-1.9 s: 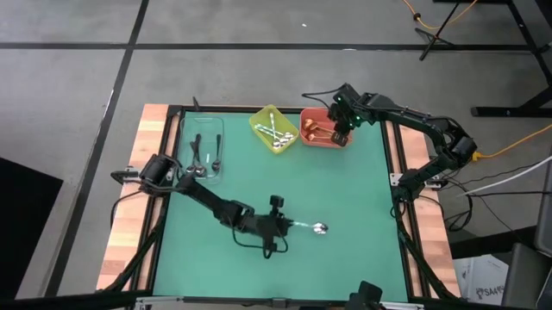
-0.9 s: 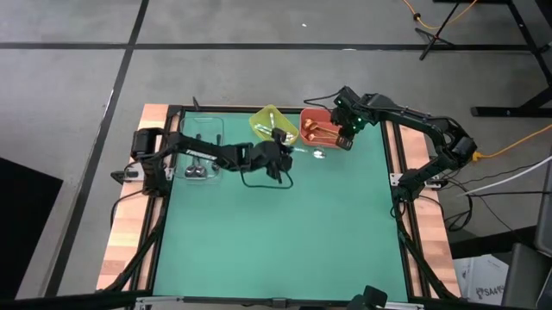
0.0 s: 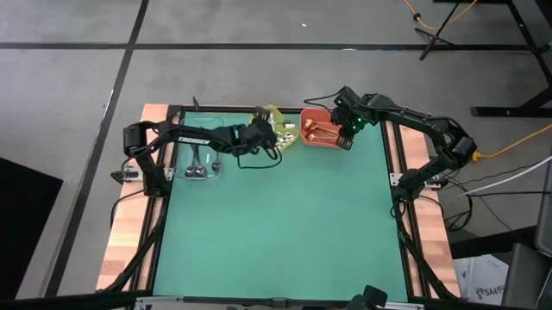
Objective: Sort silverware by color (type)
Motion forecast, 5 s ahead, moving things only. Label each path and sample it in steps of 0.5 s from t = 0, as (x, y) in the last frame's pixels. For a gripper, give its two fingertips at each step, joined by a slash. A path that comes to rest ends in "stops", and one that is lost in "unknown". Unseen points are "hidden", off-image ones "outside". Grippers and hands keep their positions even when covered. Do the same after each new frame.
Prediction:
robot's left gripper: (266, 122)/(266, 123) (263, 130)/(263, 132) (263, 129)/(262, 131) (263, 128)/(262, 131) (265, 130)/(264, 133) (276, 136)/(276, 136) (279, 152)/(279, 153) (246, 153)/(246, 153) (209, 141)/(209, 141) (210, 149)/(210, 150) (214, 154)/(214, 155)
robot's right gripper: (341, 135)/(343, 132) (341, 135)/(343, 131) (341, 135)/(343, 131) (341, 135)/(343, 131) (341, 135)/(343, 131) (339, 134)/(340, 130) (327, 151)/(328, 146) (348, 160)/(348, 154) (387, 153)/(387, 147) (396, 160)/(395, 154) (372, 169)/(371, 163)

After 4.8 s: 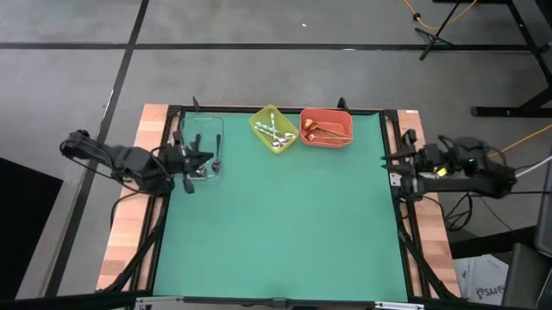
robot's left gripper: (214, 154)/(214, 155) (214, 155)/(214, 155) (214, 152)/(214, 152) (210, 151)/(210, 151) (212, 152)/(212, 153) (213, 153)/(213, 153) (213, 153)/(213, 154) (214, 155)/(214, 155) (216, 160)/(216, 160) (218, 166)/(218, 167) (218, 166)/(218, 166)
robot's right gripper: (382, 166)/(381, 160) (363, 173)/(362, 168) (362, 176)/(361, 170) (363, 179)/(362, 174) (365, 181)/(363, 175) (355, 184)/(353, 178) (347, 179)/(347, 174) (345, 177)/(345, 172) stops

